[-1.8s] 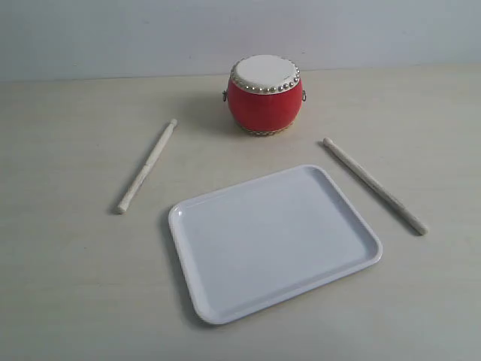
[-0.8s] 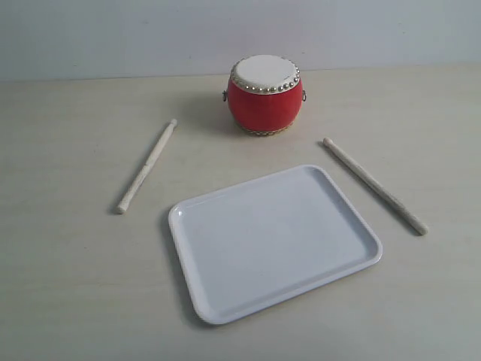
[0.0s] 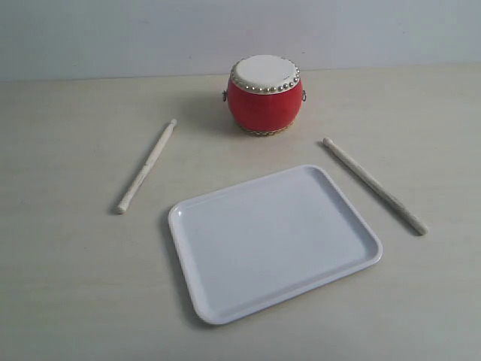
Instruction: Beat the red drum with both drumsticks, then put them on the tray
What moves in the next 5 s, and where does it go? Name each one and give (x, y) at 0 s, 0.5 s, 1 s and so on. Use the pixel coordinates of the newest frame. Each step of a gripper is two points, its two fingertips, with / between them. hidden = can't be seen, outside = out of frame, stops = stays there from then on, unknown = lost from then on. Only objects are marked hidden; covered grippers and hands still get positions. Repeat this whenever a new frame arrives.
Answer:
wooden drumstick: (147, 166) (147, 166) (147, 166) (147, 166) (147, 166) (147, 166) (147, 166) (147, 166) (147, 166) (140, 149) (133, 128)
robot's left gripper: outside outside outside (96, 126)/(116, 128) (118, 171)/(142, 177) (121, 165)/(145, 171) (120, 173)/(144, 178) (122, 183)/(145, 189) (124, 187)/(145, 192) (129, 187)/(140, 189) (120, 151)/(131, 154)

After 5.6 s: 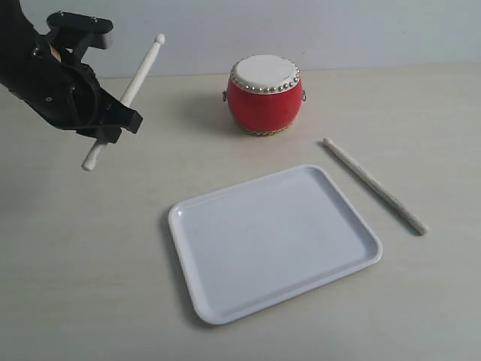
wooden drumstick: (124, 102) (146, 104) (149, 106) (149, 106) (149, 107) (149, 108) (150, 105) (150, 105) (149, 106) (149, 109) (148, 112)
robot's left gripper: (108, 137)/(120, 140) (129, 137)/(141, 142) (130, 140)/(142, 144) (131, 137)/(143, 141) (129, 140)/(142, 144) (129, 141)/(141, 145) (131, 138)/(142, 143) (131, 138)/(143, 142) (131, 138)/(143, 142) (131, 138)/(143, 142) (129, 144)/(141, 148)
robot's right gripper: outside outside outside outside (456, 53)/(457, 53) (391, 152)/(391, 152) (398, 207)/(413, 202) (391, 188)/(409, 179) (371, 195)/(393, 181) (376, 208)/(397, 194) (378, 216)/(394, 206)

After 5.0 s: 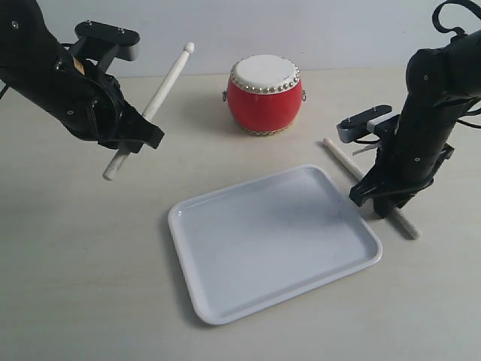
wooden drumstick: (148, 112) (151, 110) (171, 92) (200, 65) (219, 94) (223, 88) (221, 103) (219, 100) (219, 97) (220, 112) (215, 59)
wooden drumstick: (371, 188) (367, 157) (347, 80) (325, 99) (322, 72) (315, 96) (319, 75) (314, 71) (316, 50) (327, 20) (317, 95)
robot's left gripper: (129, 144)/(141, 148) (128, 145)/(140, 150) (157, 115)/(168, 120) (185, 102)/(195, 107) (199, 104)/(209, 109) (202, 130)/(212, 135) (198, 115)/(209, 120) (196, 144)/(206, 149) (194, 97)/(205, 101) (197, 154)/(206, 159) (197, 84)/(208, 88)
robot's right gripper: (378, 216)/(394, 206) (383, 181)/(392, 177) (361, 113)/(370, 109) (338, 97)/(347, 93) (323, 127)/(332, 124) (315, 115)/(324, 112) (325, 113)/(334, 110) (324, 94)/(333, 90) (315, 134)/(324, 131) (330, 36)/(340, 32) (323, 143)/(331, 139)

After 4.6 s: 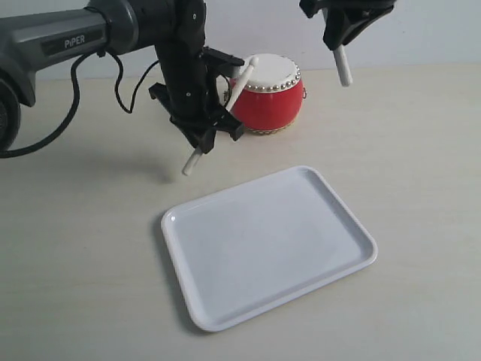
wooden drumstick: (220, 117) (214, 45) (213, 47) (148, 41) (83, 35) (8, 29) stops
wooden drumstick: (329, 15) (314, 115) (332, 9) (299, 41) (265, 73) (259, 162) (239, 180) (239, 200) (239, 208) (240, 209) (244, 207)
robot's left gripper: (198, 145)/(208, 149) (197, 76)/(208, 81) (196, 77)/(207, 81) (168, 114)/(179, 120) (111, 81)/(125, 88) (12, 53)/(29, 57) stops
robot's right gripper: (327, 48)/(337, 45) (325, 148)/(333, 144) (333, 40)/(343, 36) (334, 56)/(343, 51) (290, 109)/(295, 100) (304, 181)/(301, 170) (277, 191)/(273, 180) (280, 210)/(276, 199) (281, 212)/(276, 202) (277, 214)/(273, 204) (282, 210)/(278, 200)

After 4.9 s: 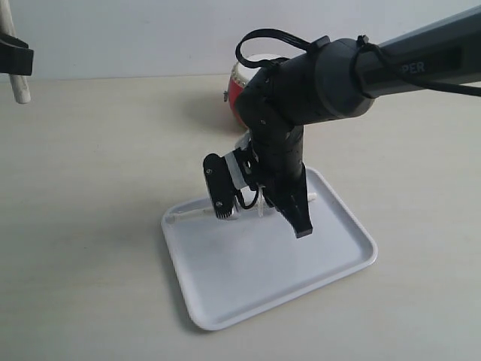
wooden drumstick: (8, 29) (9, 30) (10, 31) (10, 31) (35, 45) (30, 40) (56, 41) (101, 48) (126, 50) (135, 50) (143, 49)
wooden drumstick: (242, 208) (249, 205) (253, 204) (251, 212) (250, 216) stops
robot's left gripper: (13, 53)/(30, 57) (14, 55)/(31, 58) (14, 55)/(32, 59) (15, 55)/(33, 58) (52, 93)/(67, 95) (43, 75)/(55, 73) (86, 68)/(89, 65) (137, 84)/(140, 82) (157, 87)/(161, 86) (161, 82)/(165, 79) (175, 84)/(178, 82)
robot's right gripper: (282, 210)/(278, 200) (288, 208)/(283, 198) (293, 205)/(288, 195) (294, 210)/(286, 190) (245, 162)/(249, 142) (196, 108)/(208, 96) (140, 79)/(158, 68) (136, 106)/(155, 97) (142, 124)/(159, 112) (143, 126)/(160, 113) (145, 129)/(161, 116)

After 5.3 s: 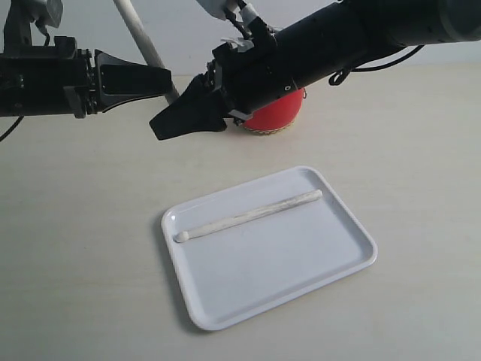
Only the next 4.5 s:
wooden drumstick: (147, 48) (148, 50) (149, 56) (156, 58) (198, 96) (231, 165) (245, 198) (254, 203) (251, 222) (257, 241)
robot's left gripper: (174, 84)/(178, 81) (175, 84)/(178, 82) (176, 93)/(179, 91) (153, 88)/(167, 70) (82, 61)/(84, 58) (52, 51)/(52, 51) (43, 48)/(43, 48) stops
robot's right gripper: (150, 133)/(164, 123) (152, 134)/(163, 126) (155, 129)/(160, 125) (164, 139)/(170, 135) (275, 158)/(277, 150) (289, 175)/(287, 164) (347, 223)/(344, 212) (319, 213)/(316, 201) (328, 235)/(323, 223) (325, 237)/(320, 225)

